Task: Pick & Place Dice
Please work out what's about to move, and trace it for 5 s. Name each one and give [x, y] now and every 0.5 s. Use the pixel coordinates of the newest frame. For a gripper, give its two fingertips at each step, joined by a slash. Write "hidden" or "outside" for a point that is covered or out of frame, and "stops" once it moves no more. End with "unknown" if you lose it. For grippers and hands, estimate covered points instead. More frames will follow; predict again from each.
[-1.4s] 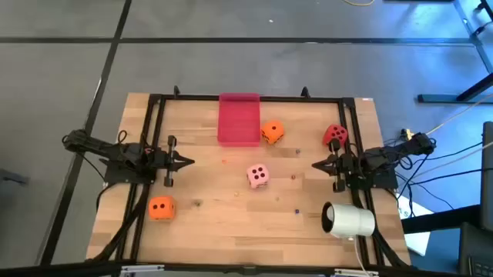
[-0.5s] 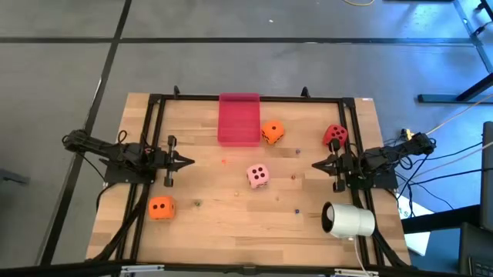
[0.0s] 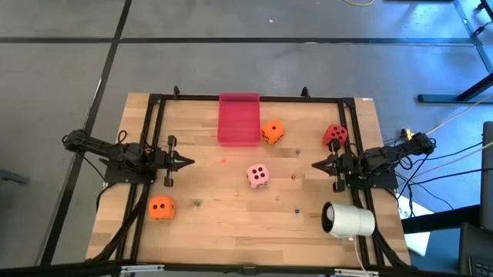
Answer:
robot's left gripper: [196, 163]/[196, 163] [196, 163]/[196, 163] [196, 163]/[196, 163] [196, 161]/[196, 162] [195, 161]/[195, 161] [193, 156]/[193, 156] [191, 144]/[193, 149] [179, 122]/[186, 134] [163, 105]/[175, 118] [166, 108]/[177, 122] [167, 109]/[178, 124]
robot's right gripper: [312, 165]/[312, 165] [312, 165]/[312, 165] [312, 165]/[312, 165] [312, 165]/[312, 165] [313, 167]/[313, 167] [326, 128]/[328, 127] [326, 125]/[340, 117] [332, 111]/[350, 102] [343, 97]/[367, 91] [317, 106]/[337, 97] [316, 123]/[332, 113]

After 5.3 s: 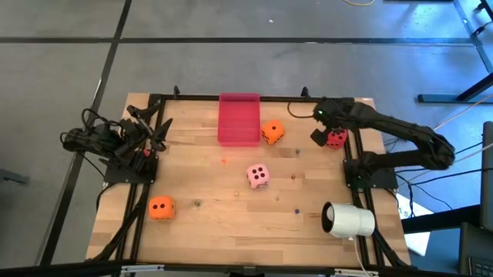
robot's left gripper: [167, 109]/[178, 124] [169, 111]/[180, 126] [173, 114]/[183, 129] stops
robot's right gripper: [318, 134]/[330, 120] [328, 140]/[337, 124] [332, 137]/[342, 123] [332, 142]/[340, 128] [335, 137]/[343, 122] [339, 142]/[346, 127] [334, 145]/[346, 133] [330, 140]/[346, 131] [332, 142]/[349, 134] [331, 139]/[349, 133] [329, 139]/[347, 134]

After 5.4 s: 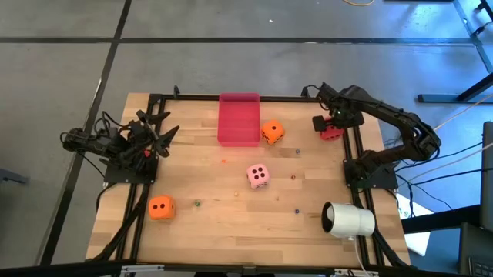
red foam die: [331, 129] [325, 130] [318, 132] [319, 136] [317, 135] [294, 114] [269, 104] [249, 107] [238, 109] [240, 111] [242, 112]
robot's left gripper: [175, 117]/[184, 130] [175, 117]/[184, 130] [175, 117]/[184, 130] [175, 117]/[184, 131] [175, 117]/[184, 131] [175, 117]/[184, 131] [183, 123]/[190, 138] [197, 112]/[207, 124] [221, 100]/[230, 113] [231, 94]/[240, 105] [223, 93]/[232, 103]
robot's right gripper: [324, 130]/[343, 128] [318, 128]/[336, 124] [312, 127]/[330, 123] [311, 138]/[329, 136] [313, 141]/[331, 138] [294, 121]/[310, 115] [254, 114]/[263, 101] [240, 118]/[246, 103] [239, 117]/[246, 101] [241, 119]/[247, 103] [241, 122]/[246, 105]

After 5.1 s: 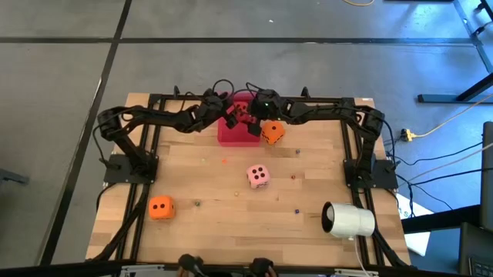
red foam die: [242, 112] [242, 111] [242, 111] [243, 110] [243, 109] [239, 108] [232, 107] stops
robot's left gripper: [223, 92]/[233, 102] [234, 98]/[242, 109] [218, 92]/[227, 102] [228, 98]/[236, 109] [236, 99]/[243, 111] [234, 93]/[241, 105] [227, 90]/[236, 100] [230, 88]/[239, 98] [220, 82]/[229, 94] [207, 85]/[218, 97] [211, 89]/[221, 101]
robot's right gripper: [241, 122]/[246, 104] [238, 120]/[243, 103] [238, 120]/[242, 103] [240, 119]/[246, 101] [250, 118]/[257, 102] [250, 128]/[257, 112] [250, 131]/[256, 115] [246, 138]/[251, 122] [255, 129]/[261, 112] [266, 133]/[277, 121] [269, 132]/[282, 121]

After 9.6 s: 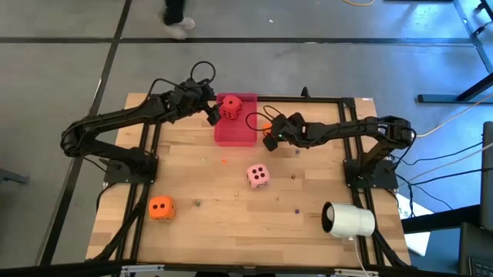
orange foam die: [273, 132] [273, 132] [273, 132] [273, 132] [273, 132] [273, 130] [274, 129] [273, 126] [260, 120] [246, 115] [243, 111]
robot's left gripper: [212, 89]/[221, 101] [212, 89]/[221, 101] [212, 89]/[221, 101] [212, 89]/[221, 101] [211, 89]/[221, 101] [210, 89]/[220, 101] [210, 92]/[219, 105] [210, 92]/[219, 105] [211, 91]/[220, 104] [226, 96]/[232, 109] [236, 97]/[242, 110]
robot's right gripper: [268, 132]/[282, 121] [267, 132]/[282, 121] [266, 131]/[281, 122] [267, 131]/[283, 124] [268, 132]/[284, 126] [267, 134]/[283, 126] [268, 134]/[283, 126] [267, 130]/[281, 121] [251, 120]/[261, 105] [247, 123]/[252, 107] [245, 120]/[247, 103]

